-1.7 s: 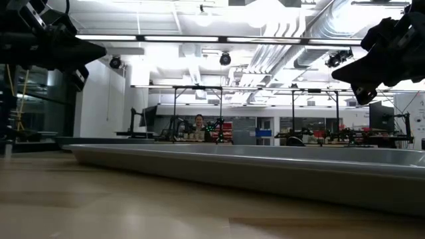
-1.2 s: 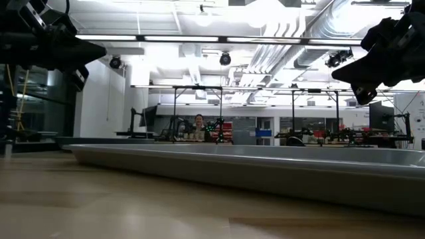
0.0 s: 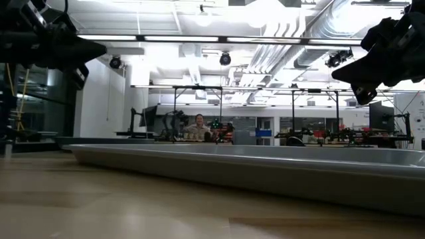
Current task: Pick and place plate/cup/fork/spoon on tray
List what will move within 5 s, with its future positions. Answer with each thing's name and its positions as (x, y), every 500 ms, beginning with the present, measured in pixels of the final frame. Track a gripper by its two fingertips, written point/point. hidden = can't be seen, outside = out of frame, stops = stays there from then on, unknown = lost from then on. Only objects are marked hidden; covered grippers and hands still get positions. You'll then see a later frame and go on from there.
fork with wooden handle: hidden hidden hidden hidden hidden hidden hidden hidden (326, 125) (274, 80) (244, 67)
robot's left gripper: (107, 50)/(107, 50) (104, 6)/(104, 6) (128, 24)/(129, 16) (138, 28)/(145, 9) (141, 28)/(147, 8) (143, 30)/(149, 10) (143, 29)/(149, 9) (143, 29)/(149, 9) (145, 28)/(150, 8) (194, 42)/(201, 24) (215, 46)/(225, 30)
robot's right gripper: (333, 76)/(333, 76) (333, 76)/(333, 76) (333, 76)/(333, 76) (326, 52)/(326, 52) (314, 11)/(315, 12) (323, 110)/(334, 111) (333, 146)/(343, 145) (334, 159)/(342, 158) (326, 125)/(327, 125) (268, 76)/(270, 77) (238, 70)/(239, 70)

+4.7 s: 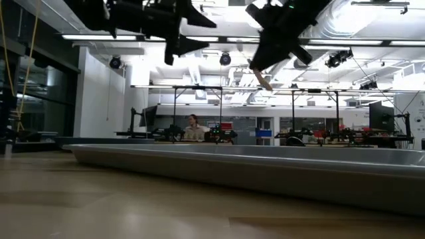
fork with wooden handle: (254, 70) (236, 65) (229, 58) (227, 57) (212, 60) (190, 33) (214, 32) (218, 33) (218, 32) (249, 44) (323, 52)
robot's left gripper: (211, 44)/(218, 26) (210, 43)/(221, 30) (208, 30)/(218, 17) (207, 34)/(212, 29) (204, 35)/(204, 35) (180, 12)/(180, 12) (214, 15)/(214, 15) (215, 16)/(215, 16) (216, 15)/(216, 15) (202, 15)/(203, 6) (183, 8)/outside
robot's right gripper: (252, 70)/(253, 70) (236, 67)/(238, 67) (231, 63)/(231, 63) (230, 62)/(231, 63) (227, 62)/(232, 64) (237, 43)/(245, 58) (214, 5)/(218, 32) (214, 12)/(217, 29) (216, 21)/(216, 21) (235, 31)/(235, 31) (313, 49)/(313, 49)

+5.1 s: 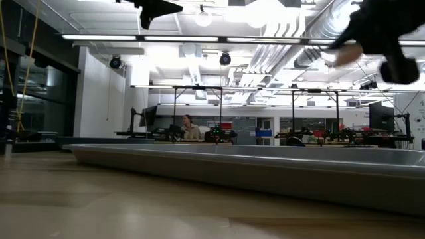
fork with wooden handle: (340, 54) (373, 137) (386, 153) (391, 160) (395, 162) (398, 163) (398, 163) (398, 163) (401, 163) (405, 163) (405, 163)
robot's right gripper: (321, 57)/(321, 57) (355, 123)/(355, 123) (367, 149)/(367, 149) (372, 154)/(374, 155) (373, 143)/(392, 152) (422, 94)/outside outside outside outside (423, 166)/(423, 166) (413, 129)/(413, 129)

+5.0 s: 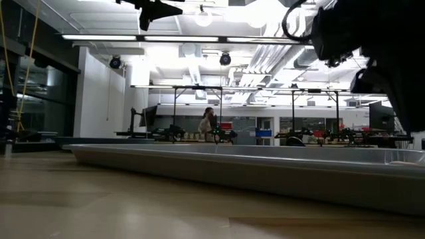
robot's left gripper: (183, 11)/(185, 0) (183, 11)/(185, 0) (183, 11)/(185, 0) (183, 12)/(185, 0) (181, 9)/outside (116, 25)/(114, 3) (8, 94)/outside outside outside outside outside
robot's right gripper: (415, 131)/(415, 131) (384, 106)/(384, 106) (384, 107)/(384, 107) (378, 112)/(378, 112) (375, 87)/(375, 87) (358, 76)/(358, 76) (354, 77)/(354, 77) (350, 77)/(350, 77) (348, 77)/(348, 77) (347, 77)/(347, 77) (336, 61)/(336, 61)

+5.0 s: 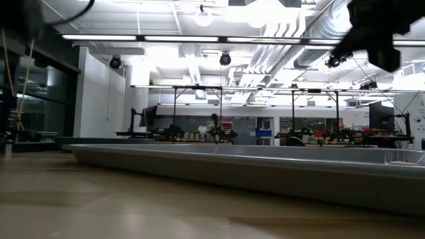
spoon with wooden handle: hidden (141, 14) (232, 38) (238, 40) (239, 40) (243, 46) (334, 64) (311, 88) (308, 111) (317, 120) (317, 121)
robot's left gripper: outside (136, 19)/(136, 19) (210, 32)/(210, 32) (215, 33)/(215, 33) (216, 32)/(216, 32) (215, 34)/(215, 31) (194, 24)/(197, 18) (196, 18)/(199, 11) (196, 24)/(199, 17) (245, 61)/(249, 48) (296, 94)/(296, 93)
robot's right gripper: (332, 55)/(332, 55) outside/(287, 12) (248, 11)/(252, 34) (231, 29)/(236, 46) (230, 34)/(235, 50) (237, 48)/(238, 49) (320, 70)/(320, 70) (308, 102)/(308, 102) (304, 120)/(304, 121) (311, 125)/(311, 125) (313, 126)/(313, 126)

